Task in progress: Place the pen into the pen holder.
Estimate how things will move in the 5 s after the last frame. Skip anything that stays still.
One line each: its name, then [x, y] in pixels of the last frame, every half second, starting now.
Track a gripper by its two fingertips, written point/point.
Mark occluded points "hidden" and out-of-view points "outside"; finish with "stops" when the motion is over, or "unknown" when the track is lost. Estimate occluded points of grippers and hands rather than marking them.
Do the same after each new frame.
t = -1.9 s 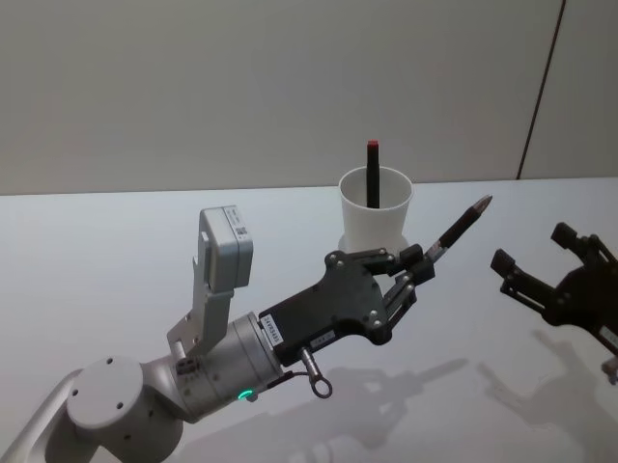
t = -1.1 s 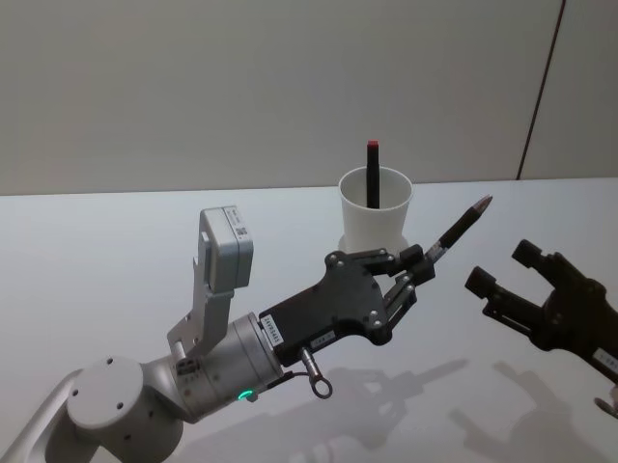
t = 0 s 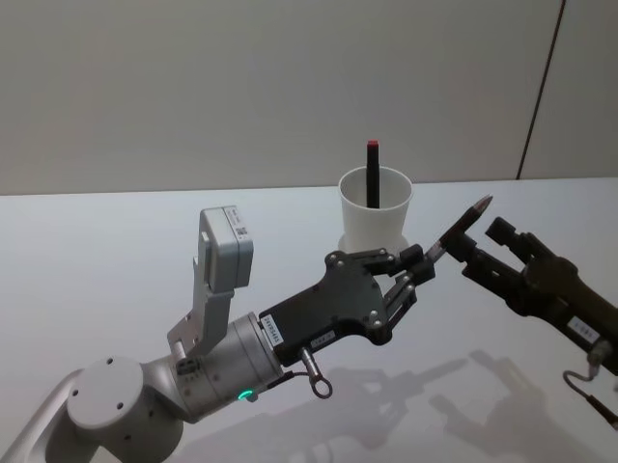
robot's left gripper: [423, 255]/[430, 264] [423, 255]/[430, 264] [423, 255]/[430, 264] [423, 255]/[430, 264] [423, 255]/[430, 264] [423, 255]/[430, 264] [423, 255]/[430, 264] [423, 255]/[430, 264] [421, 249]/[436, 267] [412, 235]/[450, 281] [407, 231]/[454, 288]
robot's right gripper: [453, 236]/[493, 221] [437, 229]/[476, 216] [433, 222]/[470, 211] [429, 222]/[463, 210] [423, 226]/[456, 212] [426, 222]/[449, 212] [436, 220]/[444, 217] [439, 220]/[444, 218] [439, 220]/[444, 218] [439, 220]/[444, 218] [447, 218]/[452, 216]

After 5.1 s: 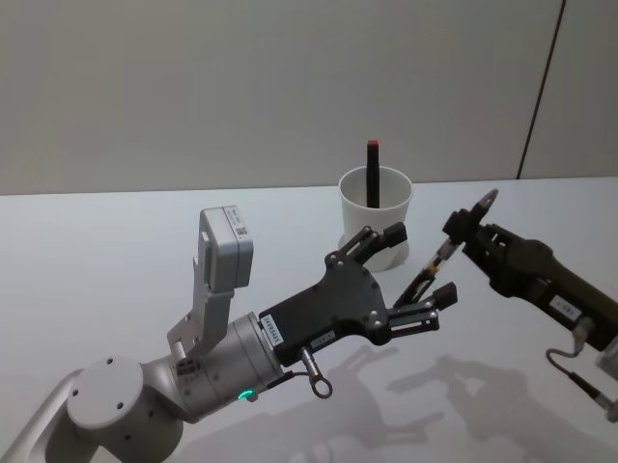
black pen with silver tip: [445, 250] [482, 235] [501, 204] [489, 161] [473, 121] [446, 126] [418, 135] [396, 157] [387, 197] [389, 202] [391, 206]
robot's right gripper: [450, 217]/[455, 215] [491, 206]/[496, 204] [509, 174]/[516, 172] [491, 130]/[500, 127] [474, 90]/[484, 86] [446, 93]/[456, 89] [410, 106]/[419, 102] [385, 118]/[394, 114] [366, 126]/[387, 117] [350, 133]/[396, 113] [357, 128]/[414, 106]

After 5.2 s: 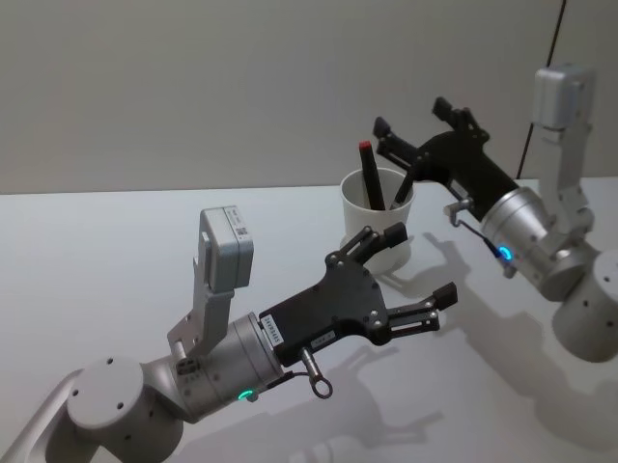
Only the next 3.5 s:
robot's left gripper: [407, 231]/[454, 288] [402, 229]/[450, 284] [372, 212]/[424, 259] [337, 196]/[393, 236] [296, 178]/[355, 213] [260, 164]/[322, 196] stops
robot's right gripper: [376, 121]/[434, 100] [404, 118]/[463, 101] [431, 154]/[492, 136] [461, 195]/[525, 175] [475, 214]/[541, 193] stops

